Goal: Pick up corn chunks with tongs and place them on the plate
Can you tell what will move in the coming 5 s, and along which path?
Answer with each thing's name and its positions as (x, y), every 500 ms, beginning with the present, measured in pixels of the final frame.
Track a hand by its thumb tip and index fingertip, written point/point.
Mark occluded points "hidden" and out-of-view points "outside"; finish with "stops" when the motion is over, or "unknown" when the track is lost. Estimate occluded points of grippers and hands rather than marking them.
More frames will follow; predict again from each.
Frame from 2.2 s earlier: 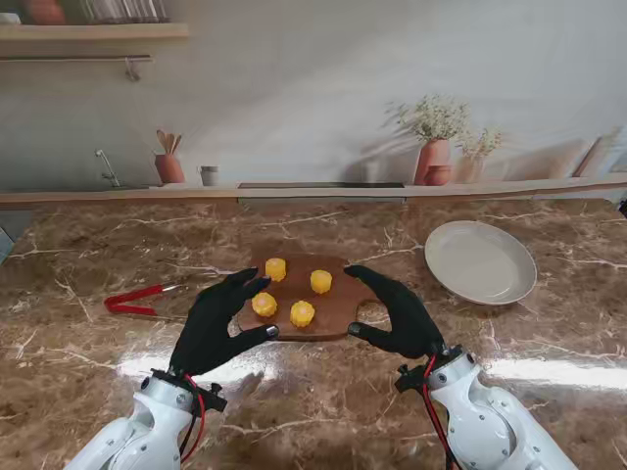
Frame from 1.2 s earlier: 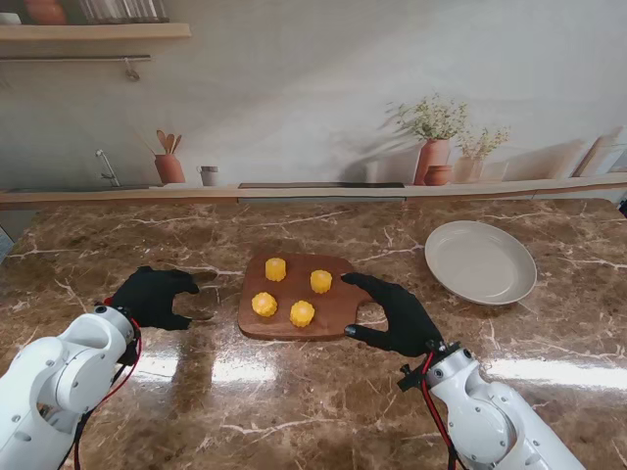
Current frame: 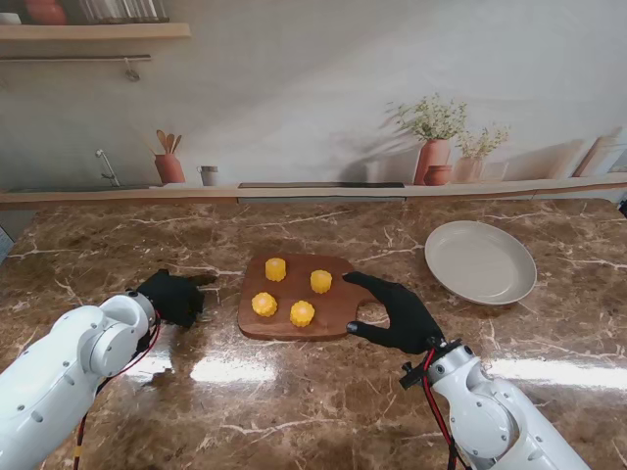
red-handled metal tongs: (159, 299) (164, 293) (212, 269) (285, 250) (341, 248) (342, 258) (342, 267) (345, 270) (349, 270) (353, 268) (357, 266)
left black-gloved robot hand: (192, 321)/(201, 307) (188, 301)/(194, 289) (218, 265)/(220, 254) (283, 246)/(282, 234) (342, 242)/(339, 229) (347, 245)/(342, 231) (348, 247)/(342, 233) (348, 248)/(341, 234) (346, 249)/(340, 235) (345, 249)/(339, 235) (335, 252)/(330, 222)
right black-gloved robot hand: (349, 327)/(344, 277) (350, 322)/(349, 273) (344, 320)/(352, 265) (338, 314)/(356, 256) (337, 300)/(359, 247) (335, 287)/(352, 248) (333, 286)/(350, 261) (340, 287)/(351, 264) (348, 287)/(353, 262) (351, 285)/(357, 259) (354, 284)/(364, 257)

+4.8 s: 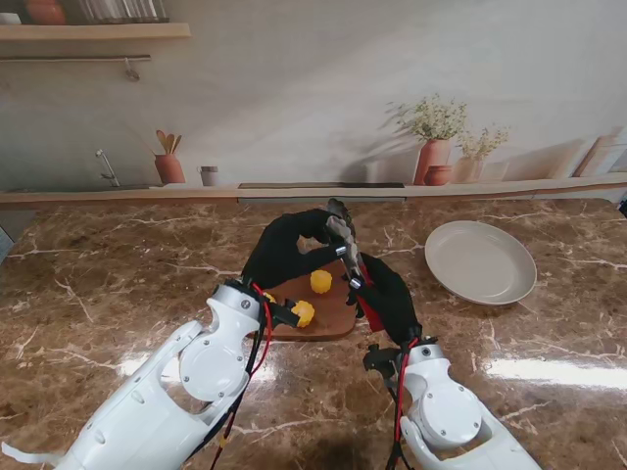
red-handled metal tongs: (355, 266) (362, 266) (378, 300) (382, 339) (366, 332) (353, 327) (350, 323) (364, 317) (424, 290) (477, 273) (491, 264)
yellow corn chunk: (302, 313) (302, 313) (302, 313) (302, 313) (302, 313) (302, 313) (303, 311) (318, 303) (385, 270) (445, 251) (448, 258)
left black-gloved robot hand: (344, 251)/(338, 236) (319, 255)/(317, 200) (274, 280)/(271, 230) (264, 288)/(261, 239) (263, 298)/(262, 248) (260, 303)/(259, 253) (258, 304)/(256, 256) (258, 303)/(256, 257) (262, 303)/(260, 257) stops
right black-gloved robot hand: (353, 283)/(360, 257) (357, 285)/(372, 257) (378, 323)/(390, 286) (381, 360)/(385, 321) (363, 356)/(368, 318) (348, 351)/(354, 314) (347, 345)/(354, 311) (360, 338)/(371, 307) (419, 310)/(438, 284) (470, 290)/(494, 269) (483, 281)/(509, 260)

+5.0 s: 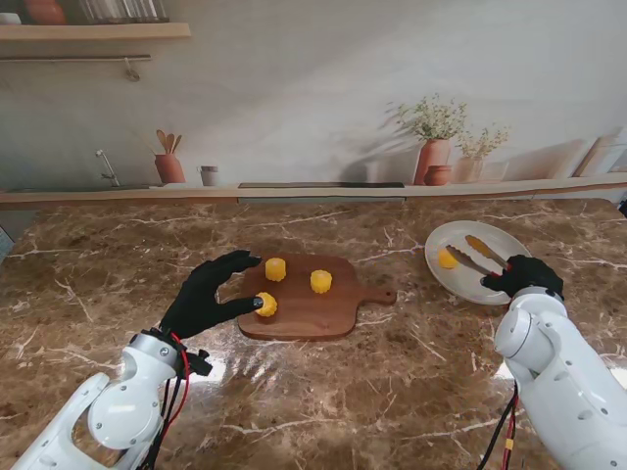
red-handled metal tongs: (491, 264) (436, 276) (394, 291) (376, 291) (365, 287) (391, 281) (482, 262) (503, 270) (453, 266) (358, 306) (328, 314)
yellow corn chunk: (320, 281) (320, 281) (320, 281) (320, 281) (323, 279) (353, 266) (450, 240) (481, 259) (489, 258) stops
right black-gloved robot hand: (483, 281)/(509, 260) (432, 296)/(448, 268) (392, 307)/(405, 279) (373, 310)/(386, 280) (364, 305)/(376, 275) (389, 297)/(403, 272) (473, 279)/(499, 259) (491, 287)/(519, 268) (443, 285)/(465, 258) (353, 326)/(366, 293) (320, 335)/(334, 299)

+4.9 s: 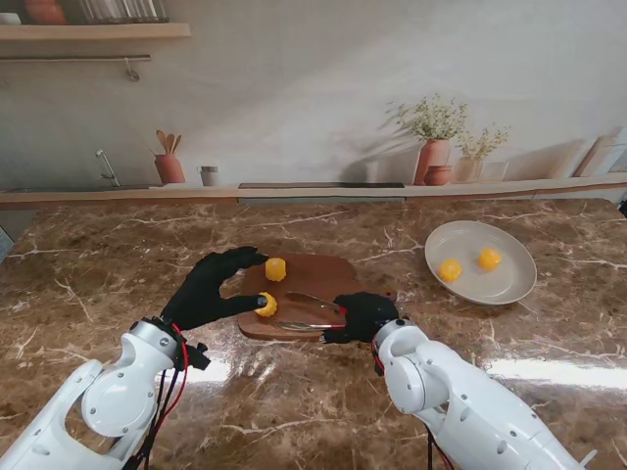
red-handled metal tongs: (331, 314) (315, 313) (305, 311) (309, 312) (354, 295) (445, 265) (480, 248) (430, 259) (356, 275) (336, 276) (323, 274)
yellow corn chunk: (265, 305) (265, 305) (265, 304) (270, 302) (313, 278) (414, 248) (448, 237) (456, 234) stops
right black-gloved robot hand: (322, 336)/(336, 300) (307, 333)/(324, 295) (297, 329)/(317, 294) (303, 329)/(319, 299) (346, 311)/(364, 286) (434, 281)/(459, 261) (468, 264)/(497, 244) (417, 275)/(440, 249) (347, 292)/(363, 261) (324, 294)/(343, 263) (312, 293)/(331, 263)

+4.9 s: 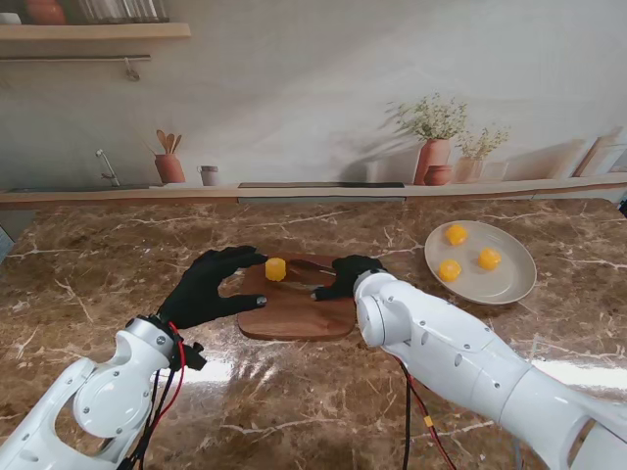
red-handled metal tongs: (325, 275) (315, 271) (320, 269) (380, 254) (463, 258) (492, 267) (497, 268) (463, 283) (415, 320) (377, 362) (370, 378)
yellow corn chunk: (275, 269) (276, 267) (286, 264) (348, 244) (434, 247) (477, 268) (503, 281) stops
left black-gloved robot hand: (265, 301)/(265, 258) (259, 304)/(259, 261) (258, 305)/(258, 261) (258, 303)/(258, 259) (256, 304)/(255, 260) (255, 306)/(254, 263) (255, 307)/(253, 264) (256, 309)/(254, 264) stops
right black-gloved robot hand: (313, 295)/(333, 263) (304, 287)/(321, 261) (310, 281)/(326, 257) (371, 265)/(390, 243) (452, 269)/(477, 251) (479, 280)/(509, 263) (484, 284)/(518, 266) (449, 300)/(475, 277) (403, 339)/(418, 307) (369, 382)/(374, 342) (362, 399)/(363, 351)

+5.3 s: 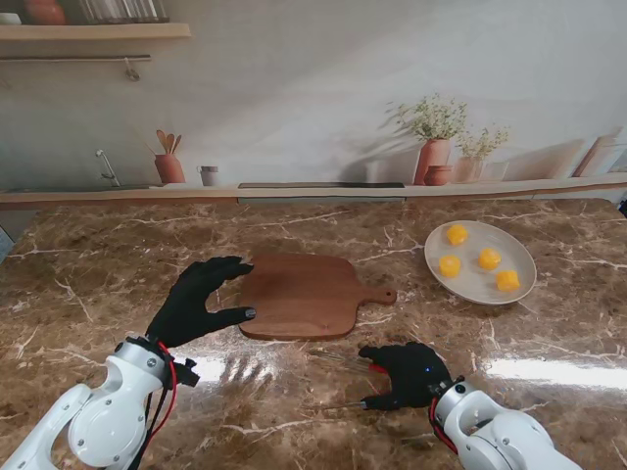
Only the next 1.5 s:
left black-gloved robot hand: (253, 313)/(252, 267) (257, 314)/(255, 269) (265, 316)/(264, 270) (272, 316)/(269, 268)
right black-gloved robot hand: (362, 403)/(361, 352) (366, 382)/(365, 328) (366, 331)/(367, 278) (365, 294)/(362, 239)

